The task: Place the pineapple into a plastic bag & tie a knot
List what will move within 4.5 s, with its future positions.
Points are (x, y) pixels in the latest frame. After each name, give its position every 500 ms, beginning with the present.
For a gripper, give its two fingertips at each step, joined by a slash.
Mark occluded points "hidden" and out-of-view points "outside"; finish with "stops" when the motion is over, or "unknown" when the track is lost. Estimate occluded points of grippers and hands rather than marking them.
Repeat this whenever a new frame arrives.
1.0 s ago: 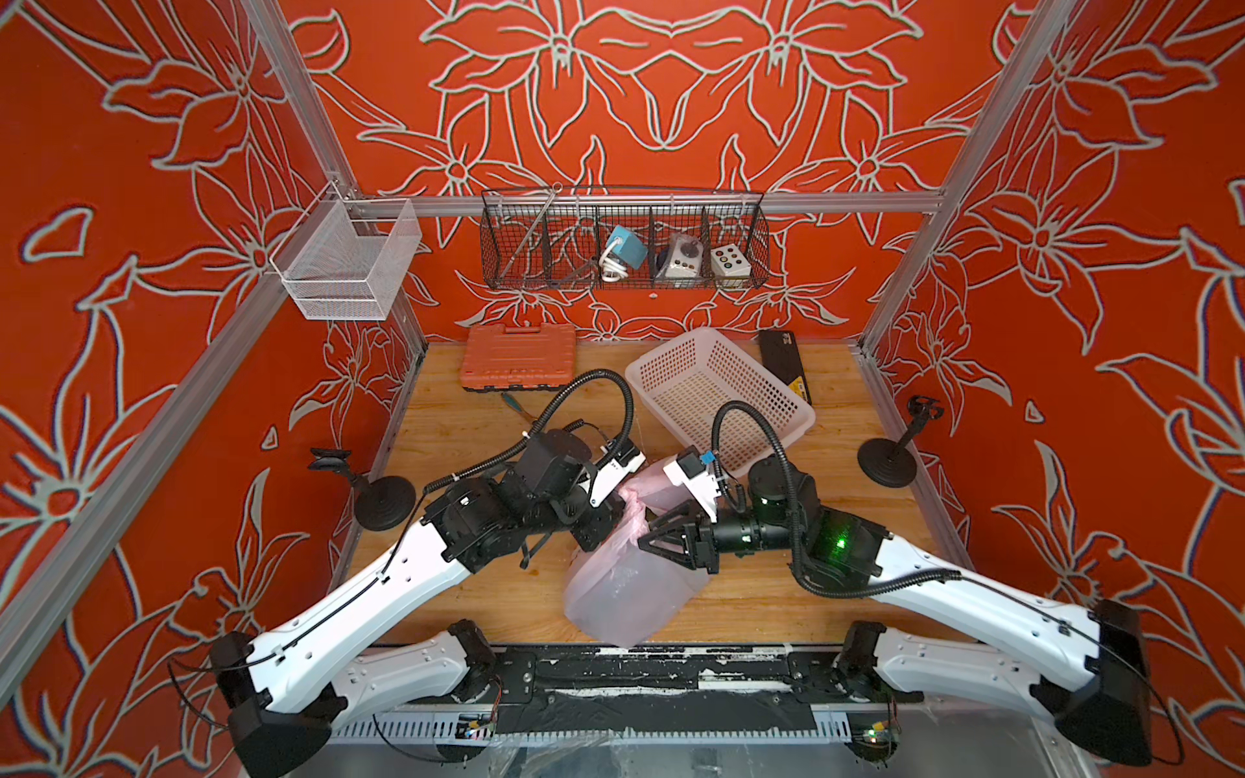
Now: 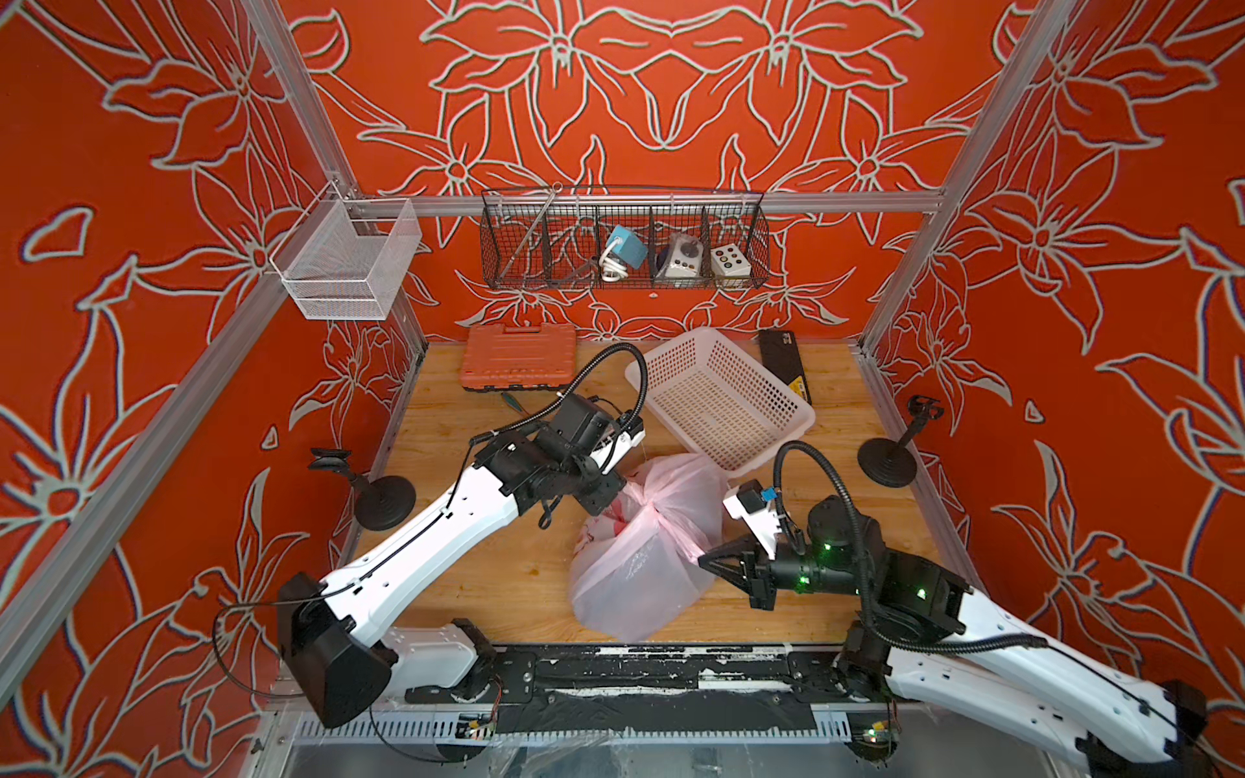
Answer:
robot's left gripper: (611, 479)/(612, 479) (595, 445)/(596, 446) (536, 367)/(536, 367) (523, 387)/(574, 395) (480, 414)/(531, 413) (473, 463)/(520, 458) stops
robot's right gripper: (699, 562)/(699, 562) (716, 570)/(716, 570) (721, 605)/(721, 605) (716, 508)/(759, 482) (777, 393)/(834, 384) (808, 450)/(858, 450) (804, 458)/(853, 460) (807, 448)/(856, 453) stops

